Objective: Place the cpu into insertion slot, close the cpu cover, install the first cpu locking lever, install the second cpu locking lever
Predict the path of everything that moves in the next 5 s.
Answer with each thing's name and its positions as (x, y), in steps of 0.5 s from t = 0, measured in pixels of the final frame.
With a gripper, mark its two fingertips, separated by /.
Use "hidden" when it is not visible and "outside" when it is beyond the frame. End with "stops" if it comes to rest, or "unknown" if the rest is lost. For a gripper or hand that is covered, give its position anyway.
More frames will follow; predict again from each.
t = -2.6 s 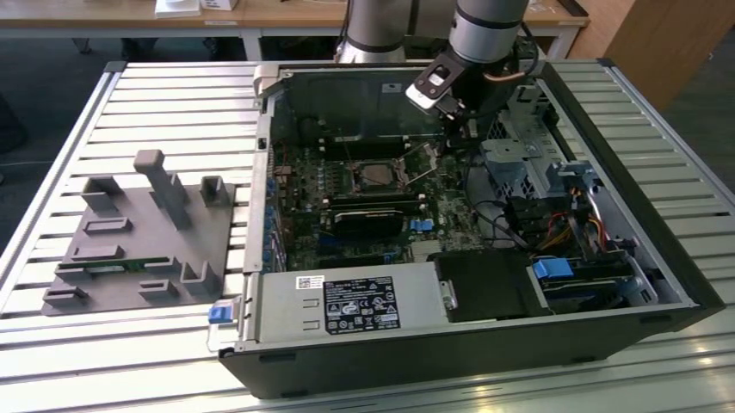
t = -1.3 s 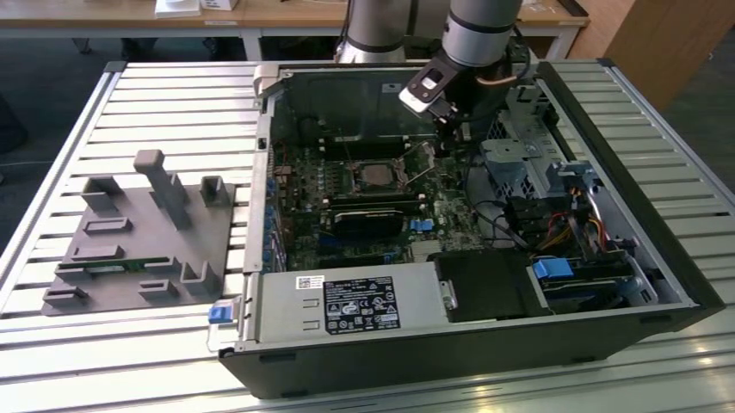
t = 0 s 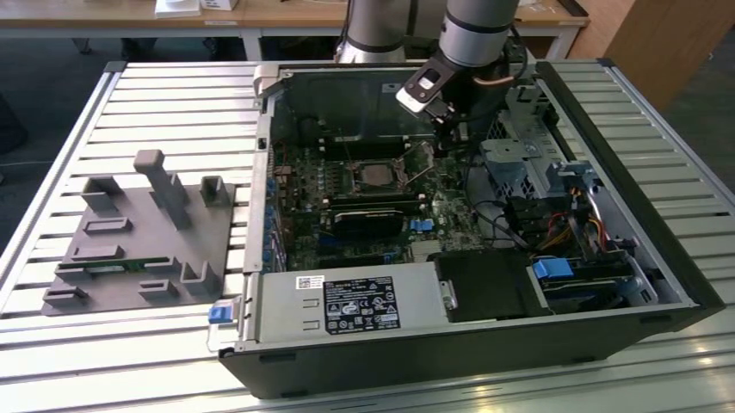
gripper: (438, 156)/(438, 155) (438, 156)/(438, 155) (435, 156)/(435, 155) (430, 157)/(430, 156) (429, 157)/(429, 156) (429, 157)/(429, 156) (426, 157)/(426, 156) (421, 157)/(421, 156) (419, 157)/(419, 156) (416, 157)/(415, 156) (413, 158)/(413, 157)

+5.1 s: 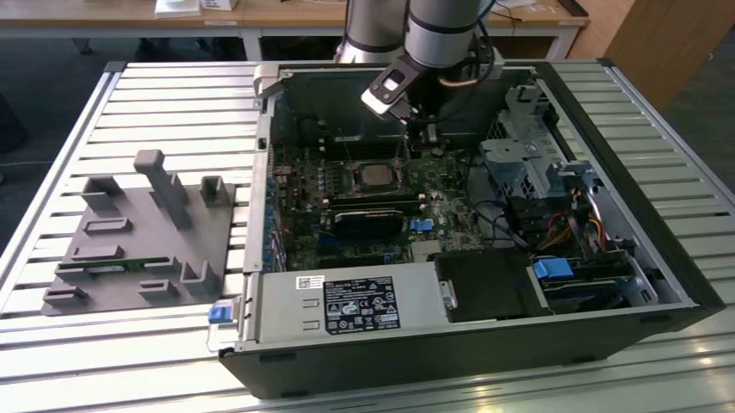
metal cpu locking lever: (405, 170) (404, 170) (402, 170) (399, 170) (396, 171) (395, 172) (393, 172) (392, 173) (389, 175) (386, 178) (384, 180)
gripper: (412, 158)/(412, 157) (409, 158)/(409, 157) (405, 160)/(405, 159) (399, 161)/(399, 160) (395, 165)/(395, 164) (393, 166)/(393, 165) (390, 166)/(390, 165) (386, 166)/(386, 165) (380, 169)/(379, 168) (375, 170)/(375, 169) (370, 171)/(369, 170)

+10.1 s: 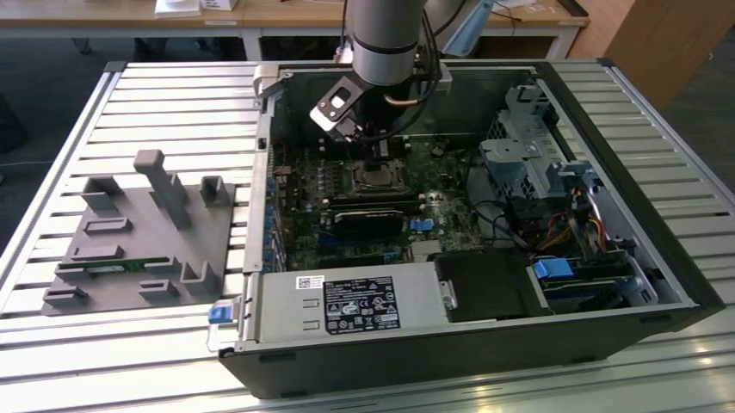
gripper: (373, 169)/(373, 168) (373, 169)/(373, 168) (373, 168)/(373, 167) (374, 164)/(374, 163) (374, 160)/(374, 159) (375, 156)/(374, 155) (376, 147)/(375, 146) (377, 140)/(376, 138) stops

